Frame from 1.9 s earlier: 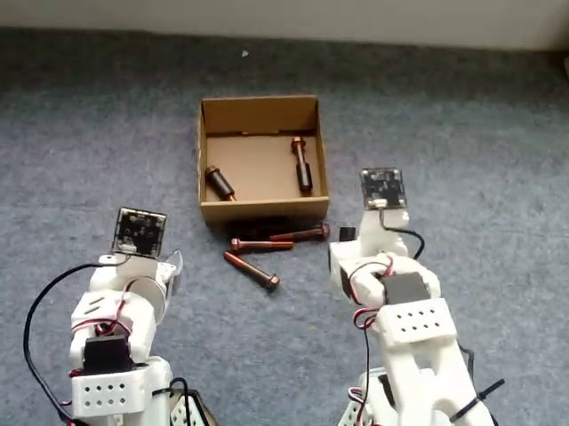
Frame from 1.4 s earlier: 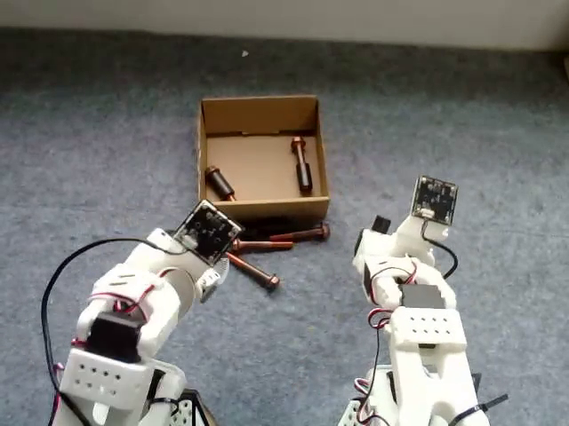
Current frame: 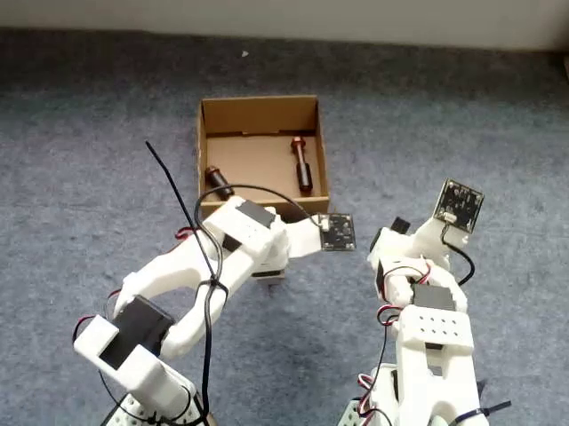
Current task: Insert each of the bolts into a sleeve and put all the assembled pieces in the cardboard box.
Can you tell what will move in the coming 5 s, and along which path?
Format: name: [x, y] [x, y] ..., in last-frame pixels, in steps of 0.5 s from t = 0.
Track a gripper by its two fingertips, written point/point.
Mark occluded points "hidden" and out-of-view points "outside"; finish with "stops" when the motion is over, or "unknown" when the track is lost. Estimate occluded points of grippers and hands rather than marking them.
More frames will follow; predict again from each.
copper bolt: hidden hidden hidden hidden [224, 206] [215, 191] [233, 202] [238, 209] [246, 220] [253, 239] [294, 227]
black sleeve: [398, 231] [398, 231] [382, 230] [343, 229] [288, 238] [255, 258] [247, 261] [246, 258] [252, 250] [253, 243] [293, 231]
left gripper: [259, 258]/[260, 280] [260, 263]/[262, 272] [250, 229]/[258, 238] [229, 209]/[242, 216] [219, 194]/[235, 198] [205, 178]/[226, 183] [222, 186]/[245, 194] [227, 191]/[250, 200] [234, 203]/[256, 210] [233, 215]/[270, 235] [166, 226]/[208, 237]
right gripper: [386, 230]/[404, 239] [386, 230]/[404, 239] [369, 230]/[388, 236] [330, 232]/[352, 234] [276, 244]/[298, 238] [243, 265]/[265, 254] [235, 269]/[254, 250] [235, 266]/[253, 244] [242, 260]/[260, 234] [248, 256]/[267, 231] [278, 230]/[302, 224]

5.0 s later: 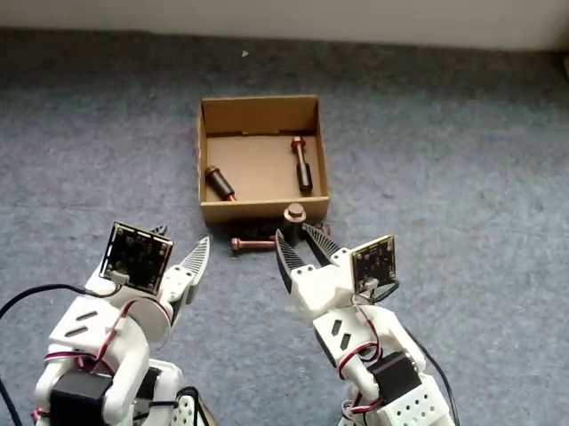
copper bolt: [294, 227] [290, 191] [285, 156] [282, 134] [284, 154] stops
copper bolt: [261, 245] [261, 245] [261, 245] [261, 245] [261, 245] hidden hidden [243, 260] [239, 274] [236, 283] [236, 283]
black sleeve: [293, 231] [289, 192] [285, 154] [282, 130] [284, 149] stops
left gripper: [166, 226]/[208, 237] [156, 238]/[197, 246] [145, 249]/[186, 255] [137, 258]/[177, 263] stops
right gripper: [278, 230]/[302, 224] [275, 195]/[298, 190] [273, 160]/[294, 157] [270, 138]/[293, 135] [258, 197]/[286, 187] [243, 237]/[267, 219] [235, 244]/[257, 225] [234, 242]/[252, 224] [238, 244]/[252, 229] [240, 246]/[253, 233] [239, 248]/[252, 236]

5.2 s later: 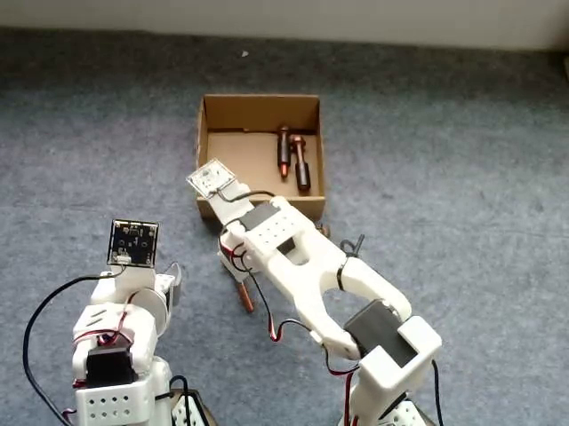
copper bolt: [236, 283] [236, 283] [236, 283] [236, 283] [236, 283] [236, 283] [236, 283] [227, 281] [211, 276] [203, 254] [208, 226]
black sleeve: hidden hidden hidden hidden [343, 249] [347, 249] [349, 248] [349, 251] [349, 254] hidden [291, 249]
left gripper: [137, 258]/[177, 263] [138, 259]/[177, 264] [139, 259]/[178, 264] [140, 259]/[178, 265] [162, 260]/[199, 271] [193, 267]/[231, 275] [209, 268]/[242, 274] [214, 265]/[235, 270] [211, 257]/[223, 261] [200, 235]/[213, 238] [199, 213]/[215, 216]
right gripper: [238, 248]/[252, 237] [254, 252]/[268, 242] [269, 256]/[284, 248] [284, 260]/[300, 253] [327, 254]/[343, 253] [339, 252]/[355, 253] [341, 252]/[357, 253] [341, 254]/[357, 255] [335, 263]/[351, 263] [311, 267]/[329, 264] [280, 257]/[301, 251]

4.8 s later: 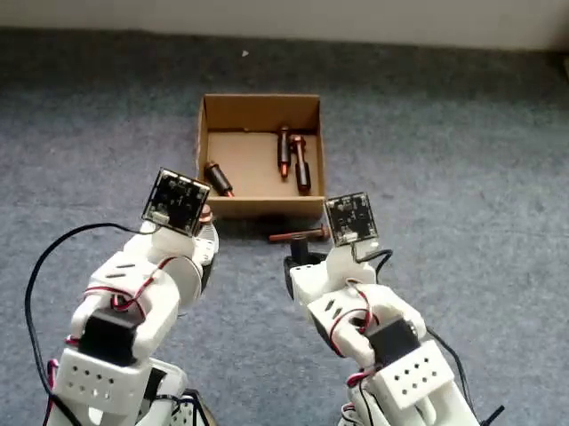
copper bolt: [203, 230] [215, 221] [227, 211] [234, 214] [234, 217] [233, 219] [241, 202] [252, 181] [263, 160] [261, 164] [256, 175]
black sleeve: [300, 250] [277, 247] [255, 245] [250, 244] [250, 244] [249, 244] [253, 220] [257, 190] [262, 160] [259, 162] [254, 173]
left gripper: [196, 216]/[212, 219] [202, 208]/[221, 212] [208, 201]/[231, 204] [211, 202]/[238, 206] [207, 202]/[236, 207] [203, 203]/[235, 208] [186, 215]/[221, 220] [167, 230]/[204, 235] [148, 245]/[187, 250] [144, 248]/[183, 253] [144, 248]/[183, 253]
right gripper: [289, 258]/[310, 254] [266, 256]/[287, 246] [243, 253]/[264, 238] [239, 253]/[259, 236] [238, 252]/[258, 236] [237, 251]/[257, 236] [241, 228]/[262, 215] [247, 199]/[268, 189] [253, 170]/[274, 163] [255, 182]/[279, 175] [257, 204]/[284, 196]

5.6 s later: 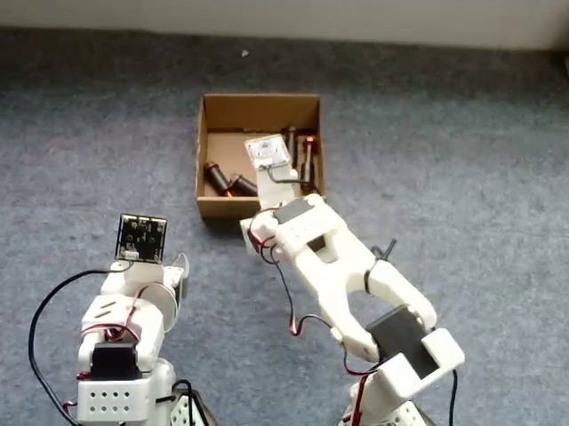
left gripper: [144, 248]/[183, 253] [144, 248]/[183, 253] [144, 248]/[183, 253] [144, 248]/[183, 253] [144, 248]/[183, 253] [144, 248]/[183, 253] [144, 248]/[183, 253] [144, 248]/[183, 253] [144, 248]/[183, 253] [164, 241]/[200, 251] [189, 231]/[222, 249]
right gripper: [259, 230]/[289, 222] [266, 231]/[285, 225] [270, 239]/[286, 232] [284, 272]/[305, 262] [297, 294]/[315, 273] [303, 297]/[317, 274] [304, 292]/[314, 276] [306, 278]/[317, 267] [310, 259]/[324, 251] [345, 244]/[360, 242] [386, 230]/[402, 236]

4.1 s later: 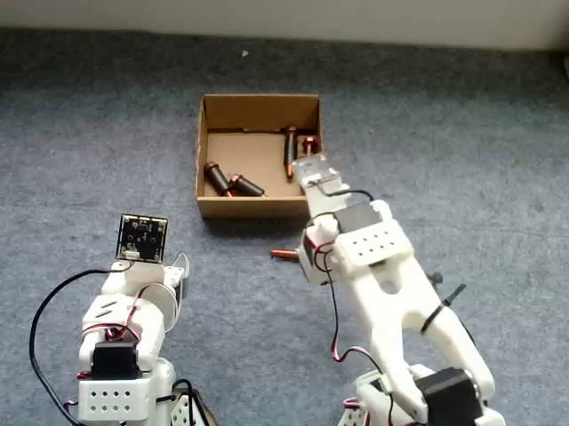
copper bolt: [302, 256] [302, 256] [302, 256] [302, 256] [302, 256] [302, 256] hidden hidden hidden [228, 251] [236, 240]
black sleeve: hidden hidden [405, 226] [412, 227] [419, 228] [422, 228] [422, 228] [412, 229] [394, 231] [376, 233] [331, 250]
left gripper: [144, 248]/[183, 253] [169, 239]/[204, 251] [194, 229]/[226, 248] [240, 233]/[263, 256] [286, 236]/[299, 264] [308, 246]/[315, 265] [301, 244]/[306, 254] [278, 238]/[286, 249] [252, 238]/[264, 249] [225, 237]/[242, 248] [231, 225]/[250, 236]
right gripper: [311, 256]/[325, 248] [353, 241]/[368, 241] [395, 227]/[411, 234] [402, 228]/[417, 236] [409, 228]/[424, 237] [412, 228]/[427, 238] [412, 228]/[427, 238] [401, 229]/[417, 238] [383, 230]/[400, 238] [365, 231]/[384, 239] [319, 251]/[338, 248]

